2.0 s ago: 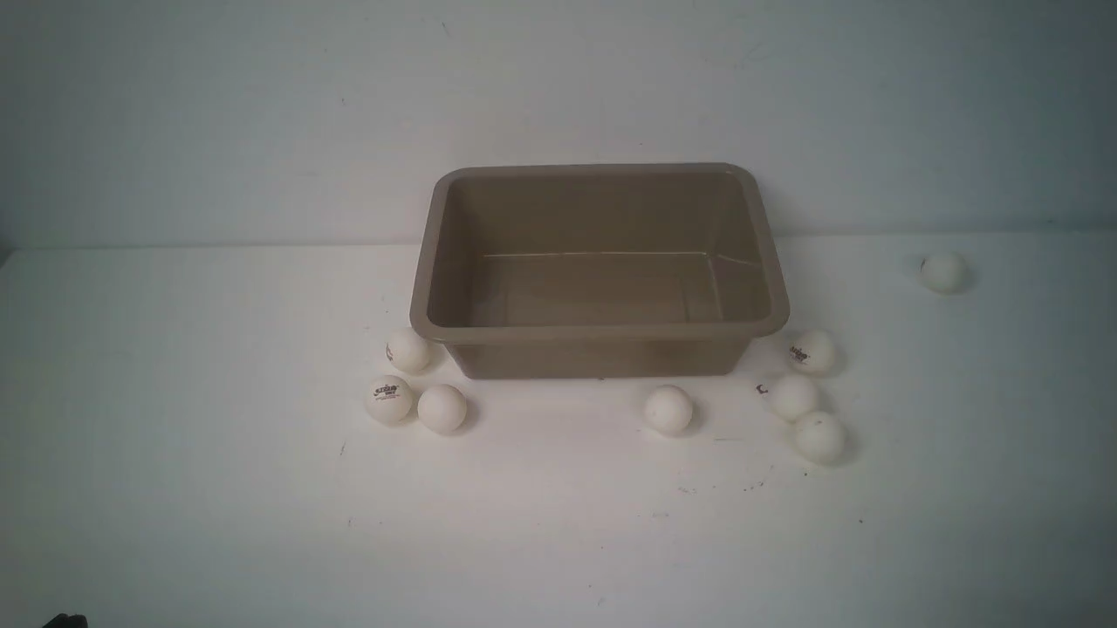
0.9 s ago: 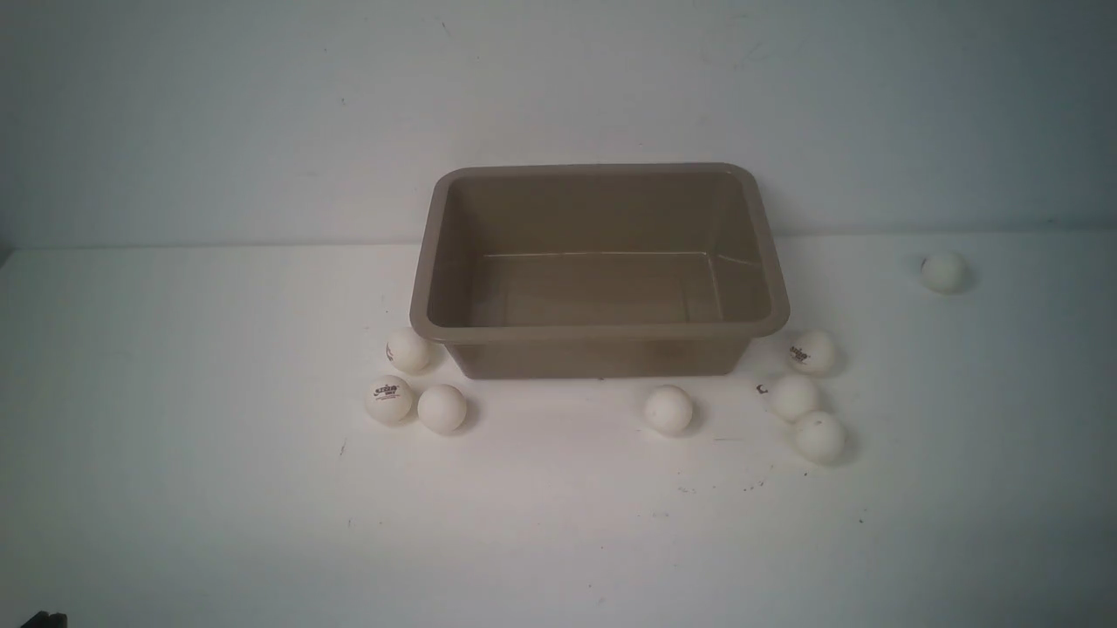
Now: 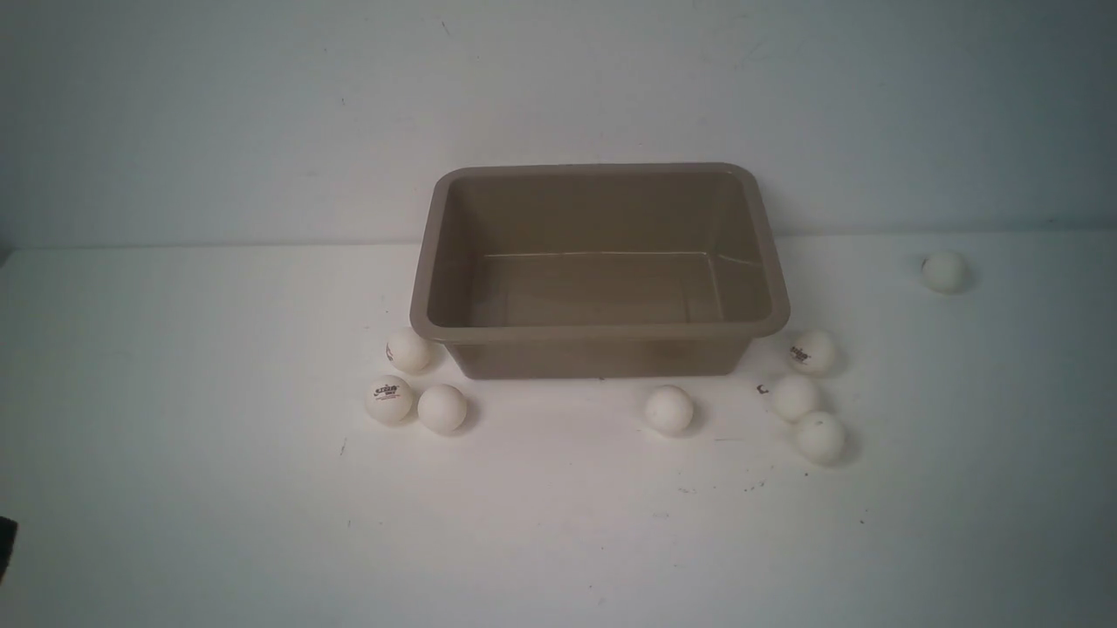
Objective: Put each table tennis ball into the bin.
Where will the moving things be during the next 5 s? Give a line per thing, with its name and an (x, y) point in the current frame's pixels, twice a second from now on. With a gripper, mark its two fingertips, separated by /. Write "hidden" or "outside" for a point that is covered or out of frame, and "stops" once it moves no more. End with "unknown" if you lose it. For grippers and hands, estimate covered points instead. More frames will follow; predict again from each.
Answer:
robot's left gripper: outside (20, 536)/(20, 536) (43, 545)/(43, 545) (85, 566)/(85, 566) (112, 583)/(113, 582) (114, 584)/(115, 584) (116, 585)/(117, 584) (134, 598)/(135, 597) stops
robot's right gripper: outside outside (934, 228)/(936, 228) (968, 188)/(972, 187) (962, 173)/(994, 171) (923, 159)/(956, 164) (928, 205)/(964, 205) (927, 232)/(962, 232) (927, 245)/(963, 244) (920, 253)/(965, 252) (920, 282)/(960, 281)

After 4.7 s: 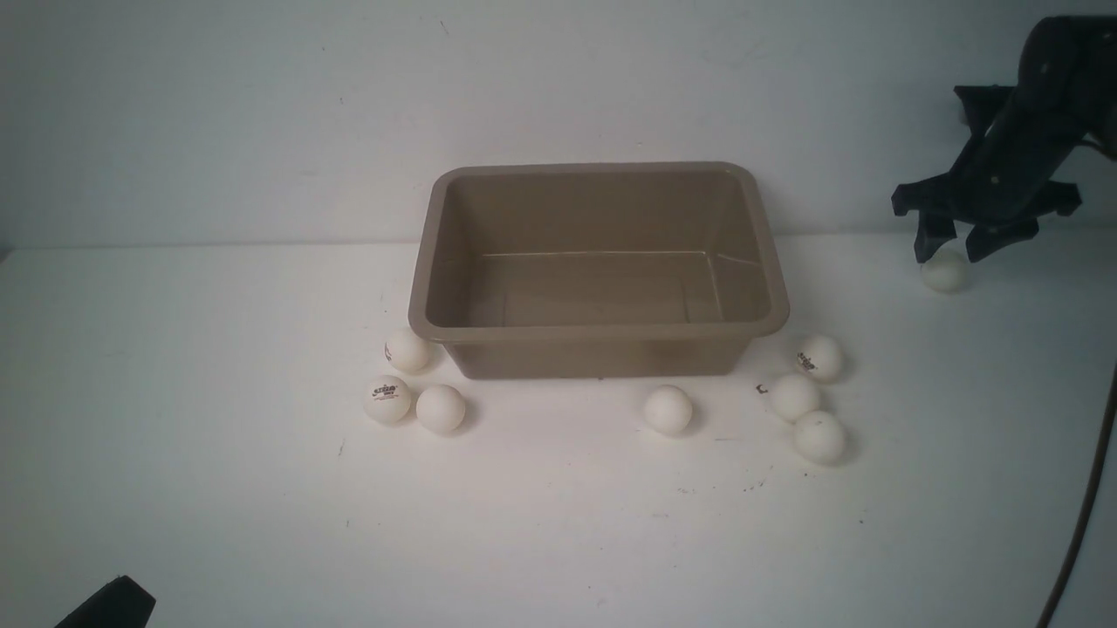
white table tennis ball: (943, 270) hidden hidden hidden (619, 314) (586, 307) (573, 307) (568, 309) (583, 312) (593, 316) (598, 319)
white table tennis ball: (820, 359) (820, 359) (820, 359) (820, 359) (820, 359) (820, 359) (820, 359) (820, 359) (823, 359) (827, 307) (805, 264)
robot's left gripper: (134, 598)/(136, 598) (135, 598)/(136, 598) (158, 615)/(159, 614) stops
robot's right gripper: (919, 255)/(964, 254) (921, 278)/(961, 276) (769, 76)/(813, 69) (624, 284)/(659, 268) (612, 282)/(658, 264) (885, 145)/(943, 138) (881, 322)/(933, 309) (820, 340)/(867, 327) (796, 348)/(840, 336) (816, 362)/(852, 348) (765, 245)/(802, 229)

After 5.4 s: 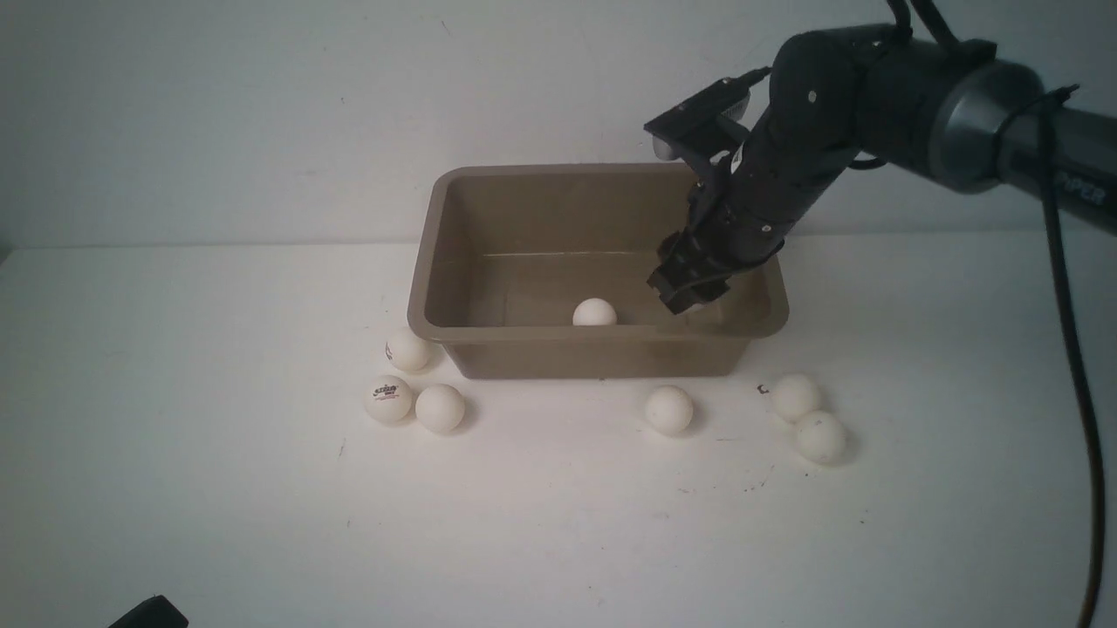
white table tennis ball: (702, 300) (658, 302) (625, 256) (623, 256) (636, 256) stops
white table tennis ball: (819, 436) (819, 436) (819, 436) (824, 441) (819, 448) (815, 452) (813, 448) hidden hidden (704, 299) (699, 281)
robot's left gripper: (167, 618)/(169, 618) (168, 619)/(170, 618) (168, 619)/(170, 618) (174, 615)/(176, 614) (189, 619)/(190, 619) (190, 619)/(191, 619) (190, 620)/(192, 620) (191, 620)/(192, 620) stops
robot's right gripper: (672, 298)/(703, 275) (711, 256)/(754, 228) (860, 349)/(911, 326) (809, 431)/(854, 406) (806, 452)/(849, 427) (798, 461)/(839, 436) (803, 459)/(839, 436) (809, 343)/(850, 317) (700, 288)/(733, 262) (708, 238)/(752, 208) (834, 308)/(885, 281)

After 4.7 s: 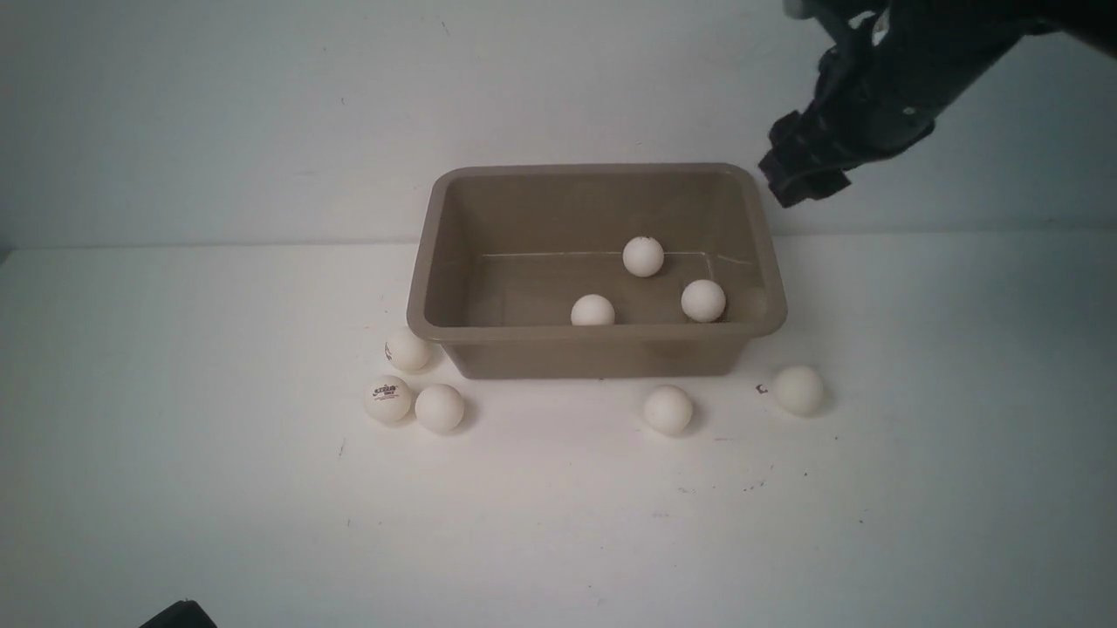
white table tennis ball: (703, 300) (696, 269) (698, 256) stops
white table tennis ball: (798, 389) (801, 391) (800, 391) (798, 391) hidden hidden (702, 314) (703, 291) (700, 287) (694, 293) (696, 296)
robot's right gripper: (779, 189)/(829, 159) (811, 352)/(860, 326) (786, 390)/(831, 365) (778, 399)/(813, 379) (795, 300)/(833, 275) (695, 310)/(727, 280) (681, 286)/(720, 254) (835, 183)/(880, 155) (839, 235)/(865, 204) (803, 291)/(823, 261) (771, 286)/(791, 254)

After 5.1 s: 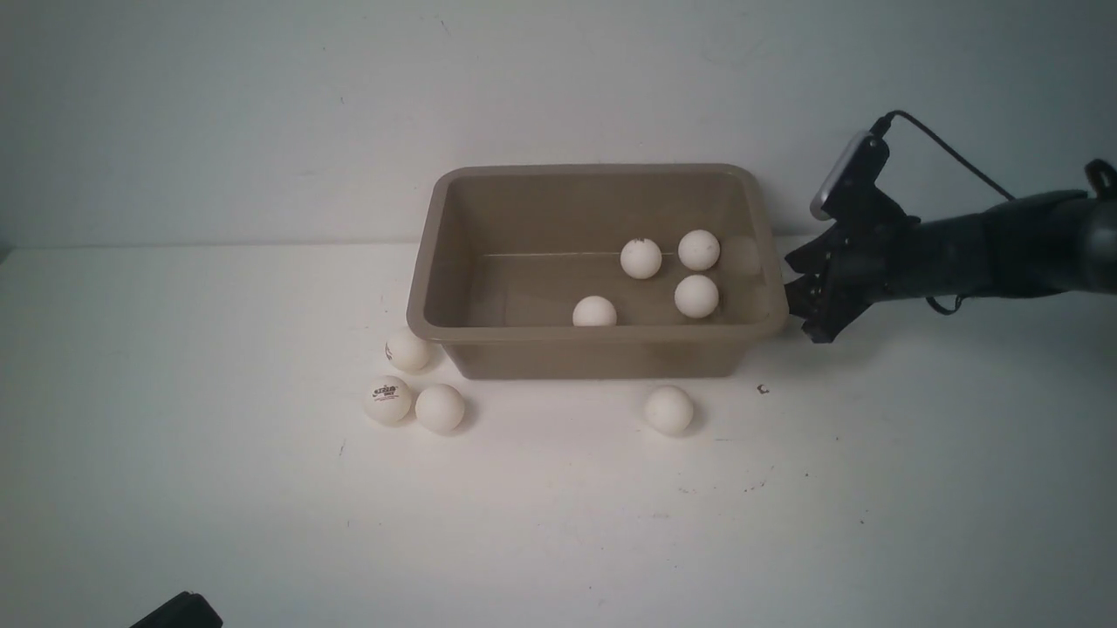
white table tennis ball: hidden hidden hidden (794, 227) (808, 152) (681, 194) hidden (611, 340) (607, 338) (616, 337) (628, 337)
robot's left gripper: (201, 616)/(202, 616) (201, 615)/(203, 615) (202, 615)/(204, 616) (202, 615)/(204, 616) (202, 615)/(204, 616) (202, 612)/(203, 613) (201, 608)/(203, 609) (220, 623)/(222, 623) outside (235, 626)/(236, 626) (233, 625)/(235, 626)
robot's right gripper: (770, 297)/(789, 264) (734, 275)/(755, 243) (734, 271)/(753, 243) (759, 257)/(782, 232) (787, 130)/(813, 103) (680, 235)/(705, 209) (710, 219)/(744, 195) (775, 301)/(809, 283) (693, 427)/(733, 409) (644, 387)/(692, 371) (644, 403)/(690, 386)

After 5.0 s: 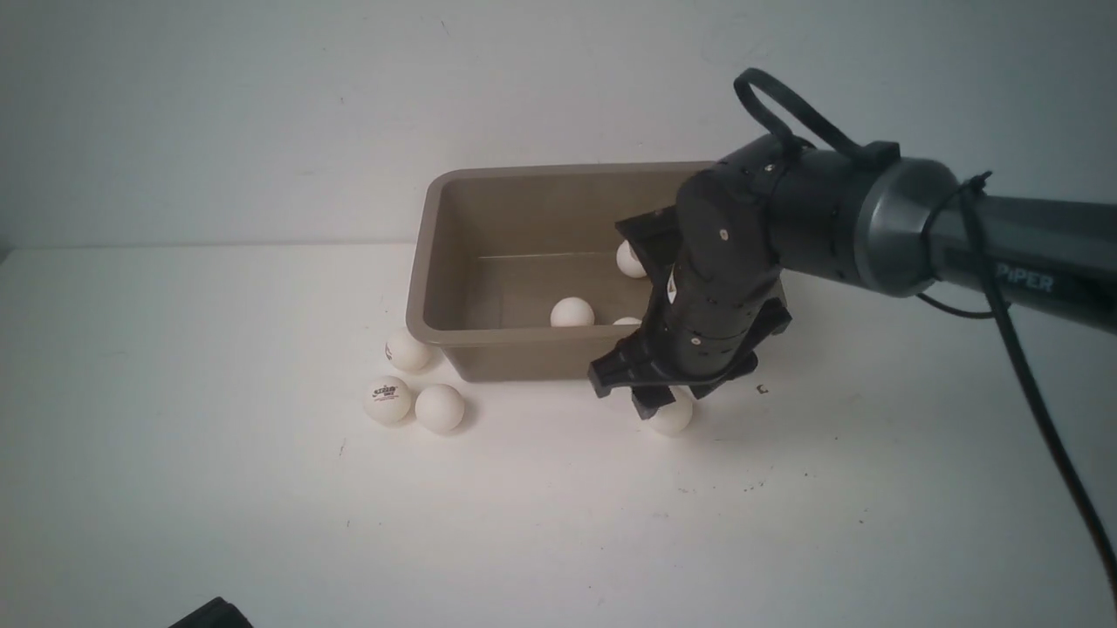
white table tennis ball: (668, 410) (668, 410) (657, 411) (628, 424) hidden hidden (641, 286) (628, 286) (616, 287) (607, 290) (600, 291)
robot's left gripper: (233, 625)/(235, 626) (233, 624)/(235, 626) (233, 624)/(235, 626) (233, 624)/(235, 626) (231, 623)/(233, 624) (191, 593)/(193, 594) (124, 466)/(131, 469) (327, 329)/(361, 342) (348, 317)/(384, 329) (396, 336)/(431, 358) (404, 346)/(439, 367)
robot's right gripper: (644, 403)/(690, 386) (647, 420)/(692, 402) (638, 422)/(682, 406) (639, 425)/(678, 406) (489, 405)/(526, 374) (644, 245)/(681, 223) (632, 256)/(675, 228) (709, 119)/(762, 81) (845, 1)/outside outside outside

